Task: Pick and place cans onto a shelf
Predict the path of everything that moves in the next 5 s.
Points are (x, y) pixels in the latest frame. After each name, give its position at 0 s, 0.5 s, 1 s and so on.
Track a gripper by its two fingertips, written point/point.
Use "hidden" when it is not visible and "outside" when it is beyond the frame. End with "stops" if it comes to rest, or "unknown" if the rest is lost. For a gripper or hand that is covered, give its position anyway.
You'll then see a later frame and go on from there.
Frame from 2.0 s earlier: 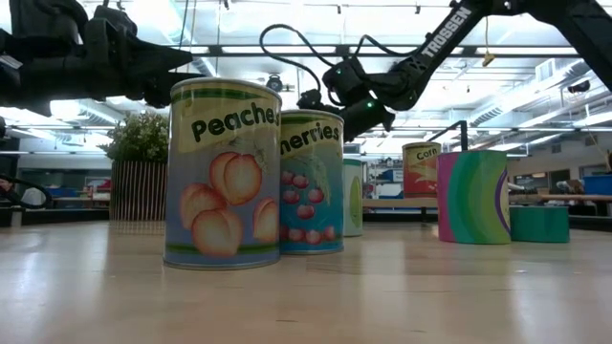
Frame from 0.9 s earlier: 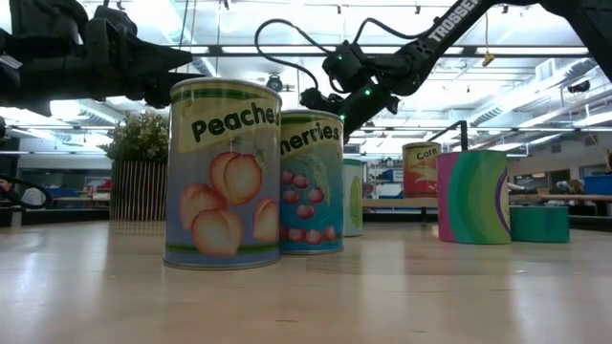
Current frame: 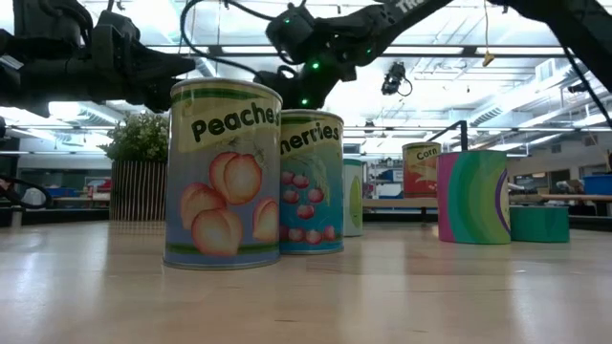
blue cherries can: (300, 182) (300, 182) (300, 182) (300, 182) (300, 182) (300, 182) (300, 182) (300, 182) (300, 182) (300, 182) (315, 182)
robot's left gripper: (206, 85)/(197, 66) (206, 84)/(197, 65) (207, 85)/(197, 66) (207, 85)/(197, 65) (208, 95)/(199, 73) (212, 119)/(205, 101) stops
robot's right gripper: (268, 157)/(277, 132) (274, 161)/(282, 138) (287, 159)/(294, 137) (280, 160)/(288, 142) (268, 130)/(277, 125) (268, 63)/(270, 70) (246, 72)/(246, 89) (220, 72)/(224, 96) (234, 110)/(233, 121) (243, 133)/(242, 138) (261, 150)/(259, 151)

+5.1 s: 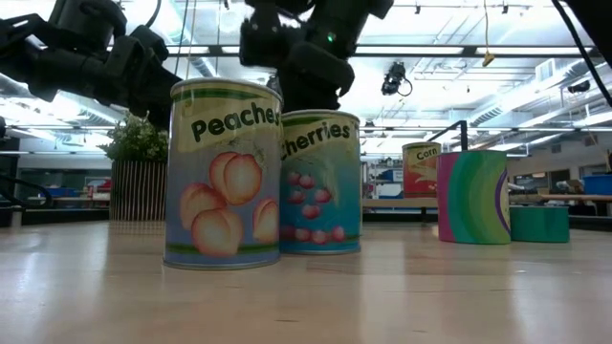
robot's left gripper: (213, 117)/(206, 97) (214, 112)/(208, 91) (215, 103)/(214, 81) (215, 103)/(215, 82) (215, 103)/(215, 82) (215, 104)/(215, 82) (215, 105)/(214, 84) (215, 106)/(214, 85) (214, 111)/(213, 91) stops
robot's right gripper: (274, 159)/(270, 161) (268, 158)/(267, 160) (253, 119)/(259, 122) (266, 129)/(270, 129) (270, 145)/(274, 143) (269, 146)/(274, 144) (274, 133)/(279, 128) (291, 163)/(297, 147) (319, 146)/(320, 136) (384, 151)/(380, 145) (397, 149)/(388, 145)

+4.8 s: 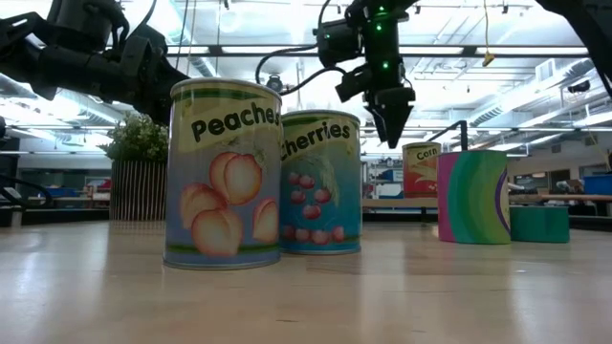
robot's right gripper: (392, 149)/(384, 142) (416, 161)/(400, 155) (426, 171)/(407, 163) (428, 171)/(409, 163) (426, 171)/(409, 165) (376, 147)/(370, 141) (407, 135)/(401, 132) (408, 137)/(402, 133) (433, 130)/(423, 128) (445, 143)/(427, 137) (431, 159)/(421, 152)

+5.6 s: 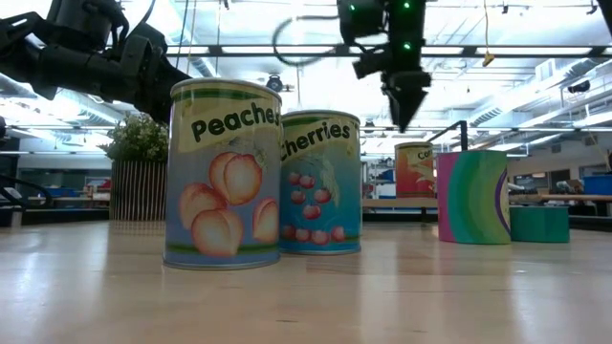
small white and green can: hidden hidden hidden hidden hidden hidden hidden hidden hidden (378, 167) (389, 175)
robot's right gripper: (401, 134)/(394, 126) (385, 157)/(381, 147) (386, 162)/(384, 151) (328, 118)/(329, 119) (287, 122)/(294, 131) (295, 157)/(299, 159) (316, 173)/(317, 174) (318, 158)/(317, 160) (343, 142)/(346, 142) (362, 157)/(371, 156) (378, 163)/(389, 161)

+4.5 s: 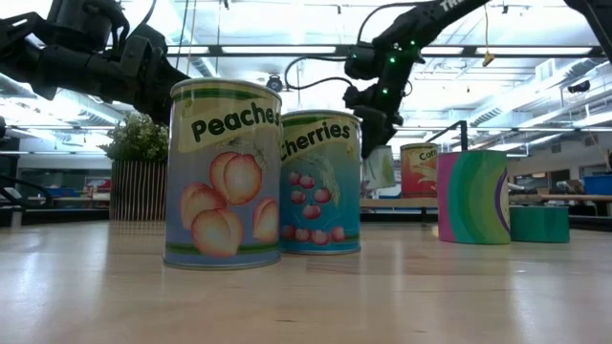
peaches can: (224, 174) (224, 174) (224, 174) (224, 174) (224, 174) (224, 174) (224, 174) (223, 174) (218, 174) (213, 174) (209, 174)
blue cherries can: (318, 182) (318, 182) (318, 182) (318, 182) (318, 182) (318, 182) (318, 182) (309, 182) (302, 182) (296, 182) (290, 181)
small white and green can: (378, 167) (389, 175) (393, 178) (394, 179) (402, 179) stops
robot's right gripper: (362, 157)/(371, 156) (378, 163)/(389, 161) (371, 152)/(384, 149) (366, 161)/(378, 155) (385, 165)/(395, 157) (316, 122)/(321, 130) (294, 87)/(286, 107) (362, 124)/(341, 136) (332, 105)/(319, 117) (384, 133)/(355, 141) (319, 178)/(298, 182)

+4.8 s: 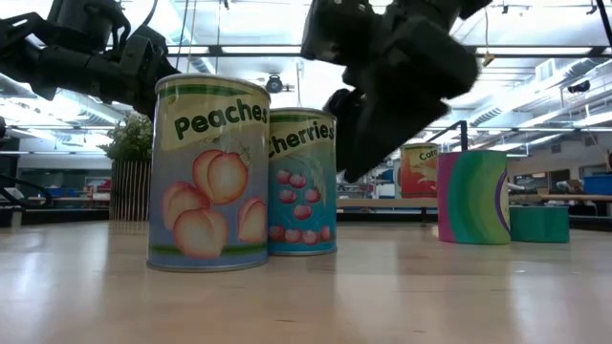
blue cherries can: (293, 182) (285, 180) (283, 167) (300, 128) (308, 163) (308, 170) (311, 170) (308, 171) stops
robot's left gripper: (213, 113)/(212, 94) (213, 114)/(212, 94) (213, 114)/(212, 94) (213, 114)/(212, 94) (213, 113)/(212, 95) (213, 113)/(212, 95) (213, 115)/(212, 96) (212, 115)/(211, 97) (210, 123)/(209, 106) (198, 129)/(167, 100) (150, 125)/(82, 83)
robot's right gripper: (348, 177)/(322, 178) (291, 199)/(280, 200) (286, 171)/(280, 176) (301, 136)/(300, 137) (308, 168)/(308, 166) (305, 179)/(307, 177) (315, 171)/(315, 168) (319, 168)/(320, 159) (331, 139)/(328, 150) (305, 102)/(277, 119) (279, 130)/(266, 145)

